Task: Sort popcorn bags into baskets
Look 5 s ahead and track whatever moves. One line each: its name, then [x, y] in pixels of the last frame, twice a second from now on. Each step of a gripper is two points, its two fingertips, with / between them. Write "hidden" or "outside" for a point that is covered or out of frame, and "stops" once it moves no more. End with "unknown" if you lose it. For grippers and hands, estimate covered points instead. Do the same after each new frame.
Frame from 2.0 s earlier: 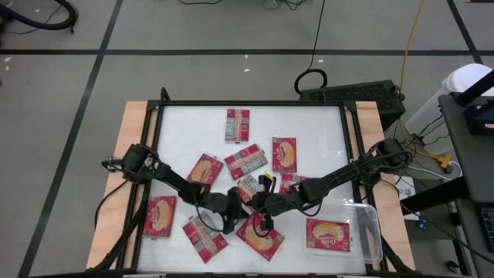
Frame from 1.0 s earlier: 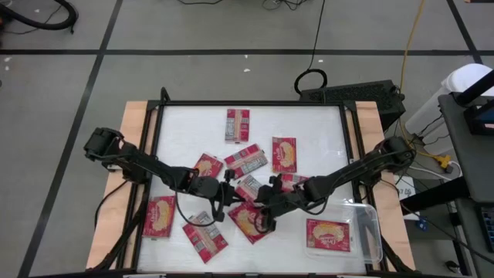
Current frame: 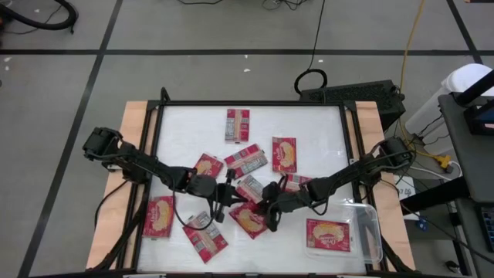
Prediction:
red popcorn bag: [250, 219] [249, 202] [245, 181] [242, 161] [242, 154] [242, 151] [242, 154] [243, 163] [250, 183] [257, 203] [263, 217]
robot's left gripper: [248, 200]/[248, 200] [240, 164]/[243, 173] [234, 179]/[236, 196] [235, 186]/[238, 201] [239, 168]/[242, 176] [241, 161]/[242, 165] [240, 171]/[240, 172] [239, 179]/[239, 179] [241, 194]/[241, 194] [248, 217]/[248, 218] [249, 225]/[249, 226]
robot's right gripper: [252, 210]/[253, 207] [250, 192]/[250, 191] [245, 169]/[245, 168] [248, 154]/[248, 154] [248, 148]/[248, 148] [248, 148]/[248, 148] [249, 152]/[250, 152] [251, 162]/[255, 157] [266, 179]/[268, 171] [265, 213]/[266, 202] [266, 229]/[267, 217]

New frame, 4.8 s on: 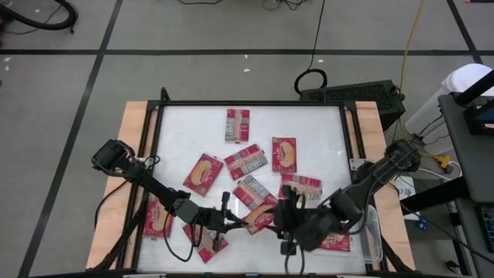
red popcorn bag: [262, 215] [263, 218] [263, 222] [267, 224] [295, 215] [323, 218] [330, 227] [328, 232] stops
robot's left gripper: [249, 225]/[248, 226] [250, 226]/[250, 227] [248, 228]/[248, 229] [250, 216]/[248, 230] [249, 210]/[248, 231] [249, 214]/[248, 228] [249, 214]/[248, 226] [250, 212]/[249, 225] [250, 213]/[249, 224] [250, 213]/[249, 225] [249, 209]/[249, 219]
robot's right gripper: [264, 225]/[264, 213] [269, 233]/[269, 222] [266, 227]/[265, 221] [276, 226]/[276, 225] [309, 217]/[309, 216] [333, 222]/[333, 221] [341, 223]/[341, 223] [332, 227]/[333, 225] [332, 236]/[333, 230] [334, 245]/[336, 239] [322, 238]/[323, 236]

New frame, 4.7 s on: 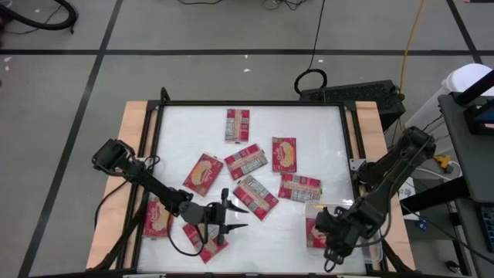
red popcorn bag: [203, 174] [203, 174] [203, 174] [203, 174] [203, 173] [205, 173] [208, 174] [212, 176] [217, 181] [223, 186] [227, 185]
robot's left gripper: [249, 213]/[248, 225] [248, 205]/[248, 214] [231, 186]/[232, 192] [210, 178]/[213, 186] [202, 180]/[208, 191] [202, 180]/[207, 189] [203, 184]/[204, 185] [206, 183]/[207, 183] [210, 187]/[210, 187] [215, 192]/[215, 192] [219, 189]/[219, 190]
robot's right gripper: [329, 247]/[330, 242] [309, 227]/[309, 225] [269, 191]/[269, 189] [242, 190]/[242, 188] [237, 196]/[238, 194] [237, 196]/[238, 194] [237, 195]/[238, 193] [237, 192]/[238, 190] [232, 196]/[233, 194] [232, 194]/[233, 185] [235, 186]/[235, 179]

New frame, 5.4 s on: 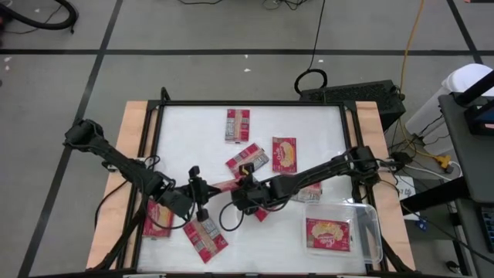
red popcorn bag: [229, 185] [243, 201] [271, 213] [304, 211] [328, 215] [331, 220] [329, 224] [327, 229] stops
robot's right gripper: [236, 183]/[236, 183] [257, 200]/[257, 199] [287, 216]/[287, 215] [320, 213]/[320, 212] [348, 217]/[348, 216] [346, 217]/[347, 216] [336, 226]/[336, 224] [339, 235]/[339, 229] [337, 244]/[338, 238] [301, 233]/[301, 228] [275, 200]/[277, 196]

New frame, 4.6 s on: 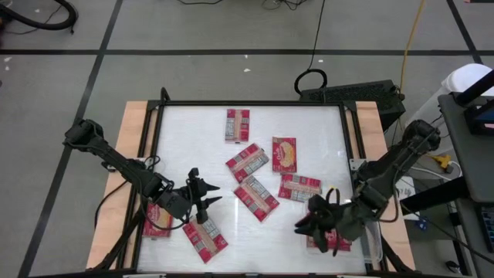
robot's left gripper: [220, 188]/[222, 197] [220, 188]/[222, 196] [219, 184]/[221, 192] [219, 172]/[221, 180] [220, 159]/[222, 166] [223, 159]/[225, 166] [232, 162]/[234, 170] [235, 160]/[237, 168] [231, 171]/[231, 179] [227, 162]/[226, 174] [227, 160]/[225, 168]
robot's right gripper: [294, 231]/[294, 227] [272, 192]/[273, 188] [250, 170]/[252, 166] [246, 162]/[248, 158] [244, 169]/[245, 164] [254, 172]/[254, 165] [257, 172]/[256, 164] [257, 167]/[257, 163] [254, 164]/[254, 164] [251, 164]/[251, 164] [250, 163]/[250, 163]

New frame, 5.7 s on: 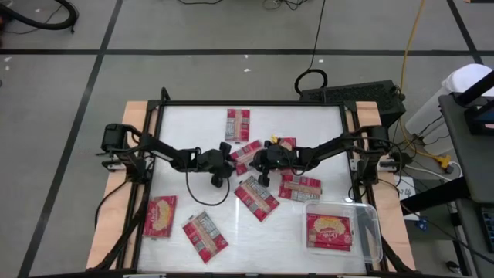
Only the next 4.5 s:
red popcorn bag: [248, 158] [245, 157] [243, 157] [244, 160] [244, 163] [245, 166] [247, 168] [252, 166] [256, 166] [252, 180]
robot's left gripper: [234, 163]/[232, 170] [234, 164]/[234, 164] [235, 157]/[235, 158] [239, 158]/[239, 158] [239, 160]/[239, 160] [240, 166]/[240, 167] [240, 162]/[240, 167] [227, 159]/[227, 170] [229, 179]/[227, 188] [235, 181]/[232, 187]
robot's right gripper: [249, 164]/[249, 164] [246, 160]/[246, 160] [254, 157]/[255, 154] [257, 162]/[259, 155] [249, 170]/[251, 161] [249, 167]/[251, 162] [250, 169]/[250, 168] [258, 165]/[258, 165] [260, 166]/[260, 166] [254, 175]/[254, 175]

